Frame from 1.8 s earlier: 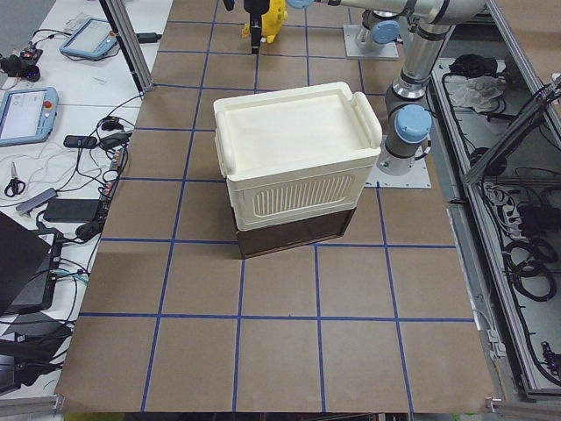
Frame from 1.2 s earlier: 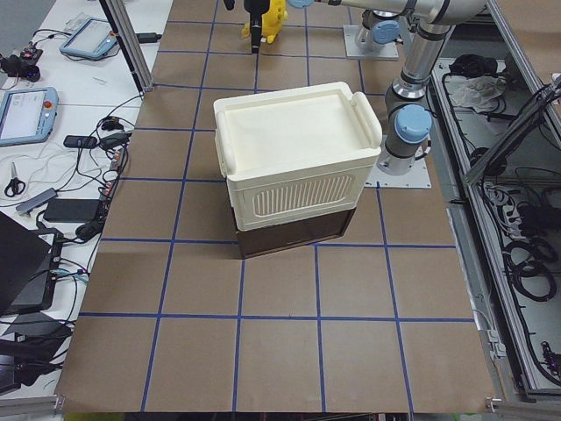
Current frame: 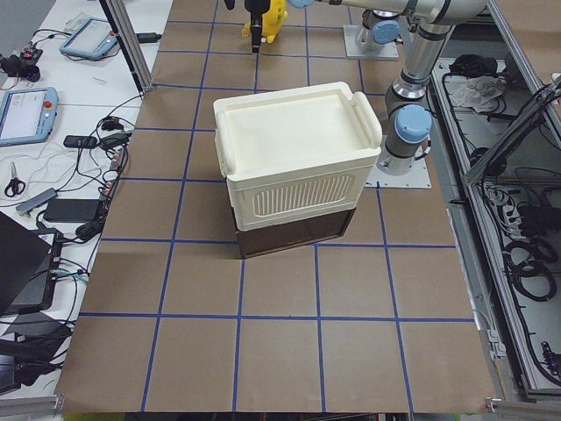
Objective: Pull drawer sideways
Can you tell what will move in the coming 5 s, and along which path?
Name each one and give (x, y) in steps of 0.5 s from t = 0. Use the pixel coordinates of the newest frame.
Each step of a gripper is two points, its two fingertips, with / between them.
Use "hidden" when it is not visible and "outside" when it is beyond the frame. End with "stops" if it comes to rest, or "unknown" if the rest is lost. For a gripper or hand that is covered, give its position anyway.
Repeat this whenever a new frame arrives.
black two-finger gripper: (256, 53)/(256, 48) (256, 52)/(257, 48) (257, 52)/(257, 48) (262, 64)/(263, 60) (270, 87)/(272, 84) (276, 108)/(278, 105) (276, 125)/(280, 122) (275, 143)/(281, 140) (274, 145)/(280, 143) stops

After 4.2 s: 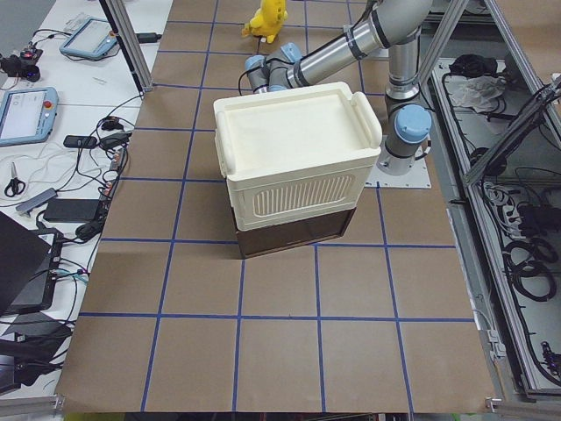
black two-finger gripper: (273, 146)/(280, 144) (271, 145)/(278, 143) (270, 144)/(277, 142) (268, 143)/(276, 141) (269, 141)/(276, 139) (269, 139)/(276, 137) (269, 138)/(276, 136) (270, 138)/(277, 136) (270, 137)/(277, 135) stops

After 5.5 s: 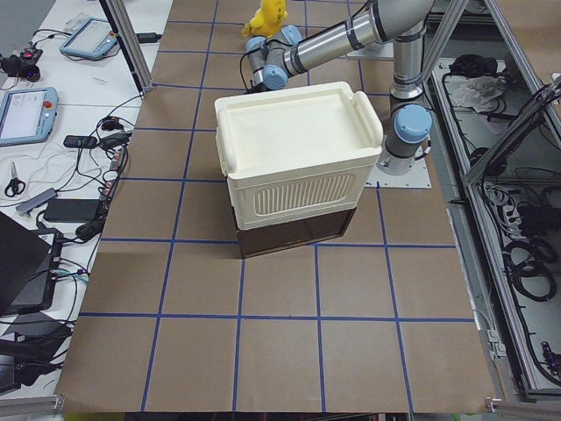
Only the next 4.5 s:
black two-finger gripper: (270, 130)/(277, 128) (270, 127)/(277, 125) (270, 125)/(277, 123) (270, 122)/(277, 120) (270, 121)/(277, 119) (271, 119)/(278, 117) (269, 104)/(277, 103) (270, 91)/(276, 88) (271, 78)/(275, 74) (272, 66)/(274, 59)

